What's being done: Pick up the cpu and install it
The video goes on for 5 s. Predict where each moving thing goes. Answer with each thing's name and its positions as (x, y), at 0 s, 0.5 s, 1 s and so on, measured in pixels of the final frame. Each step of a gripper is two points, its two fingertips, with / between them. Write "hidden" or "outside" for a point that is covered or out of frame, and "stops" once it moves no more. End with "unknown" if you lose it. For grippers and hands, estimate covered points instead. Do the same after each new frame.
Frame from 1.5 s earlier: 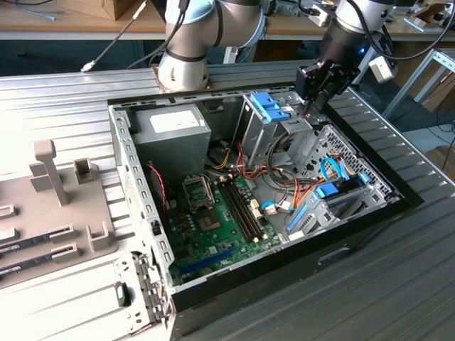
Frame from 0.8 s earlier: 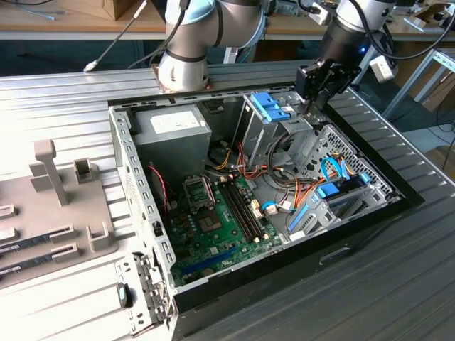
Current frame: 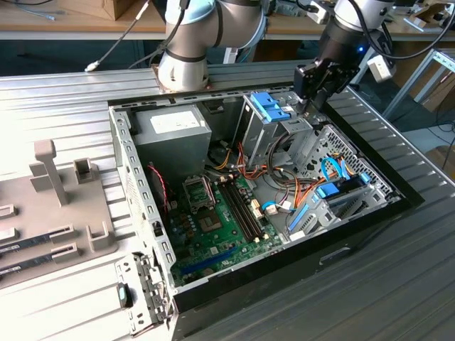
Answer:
square CPU chip: (310, 112) (307, 113) (304, 114) (302, 114) (301, 114) (300, 114) stops
gripper: (315, 108)/(300, 110) (312, 110)/(297, 112) (310, 111)/(295, 113) (309, 110)/(293, 113) (307, 111)/(292, 113) (306, 111)/(291, 114) stops

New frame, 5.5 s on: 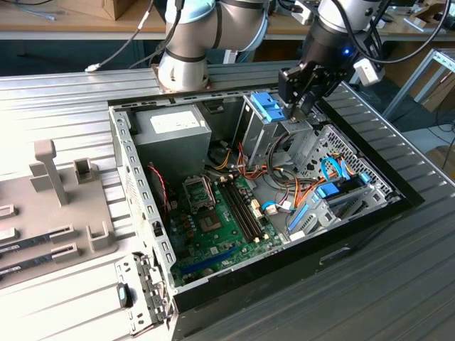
square CPU chip: (296, 114) (296, 115) (295, 115) (292, 116) (291, 117) (289, 117) (288, 118) (286, 118) (285, 119) stops
gripper: (303, 112)/(287, 115) (302, 112)/(286, 115) (301, 113)/(285, 116) (298, 114)/(283, 117) (296, 115)/(280, 118) (295, 115)/(279, 118) (293, 115)/(277, 118) (292, 116)/(276, 119) (291, 116)/(274, 119) stops

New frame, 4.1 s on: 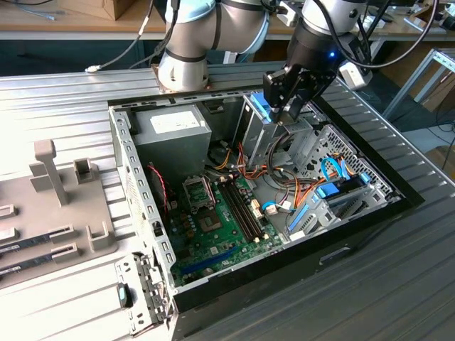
square CPU chip: (284, 119) (283, 119) (282, 119) (280, 120) (279, 120) (277, 121) (275, 121) (273, 122) (270, 122) (267, 123) (265, 123)
gripper: (290, 116)/(274, 119) (289, 116)/(273, 120) (288, 117)/(271, 120) (286, 117)/(270, 120) (285, 118)/(268, 121) (283, 118)/(266, 121) (281, 118)/(264, 122) (279, 119)/(262, 122) (277, 119)/(260, 122) (274, 120)/(257, 123) (272, 120)/(254, 123)

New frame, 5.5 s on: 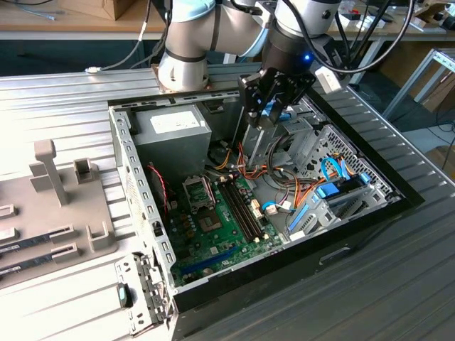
square CPU chip: (264, 124) (261, 126) (259, 128) (259, 129) (259, 129) (258, 130) (256, 131) (253, 132) (251, 134) (252, 136) (253, 139)
gripper: (271, 121)/(253, 124) (266, 124)/(249, 127) (265, 125)/(248, 128) (265, 127)/(247, 130) (264, 128)/(247, 131) (264, 128)/(246, 132) (261, 129)/(243, 132) (258, 129)/(240, 133) (258, 131)/(240, 135) (259, 134)/(241, 138) (259, 136)/(241, 140)

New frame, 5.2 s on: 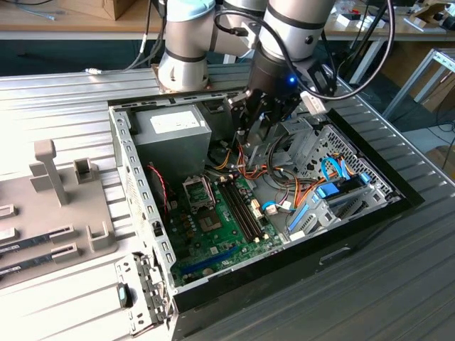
square CPU chip: (253, 141) (253, 143) (253, 145) (253, 147) (253, 148) (252, 149) (252, 151) (252, 152) stops
gripper: (260, 137)/(242, 141) (260, 139)/(242, 143) (260, 142)/(242, 146) (260, 144)/(242, 148) (259, 145)/(241, 149) (259, 147)/(241, 151) (259, 148)/(241, 152) (259, 149)/(241, 153) (259, 151)/(241, 155) stops

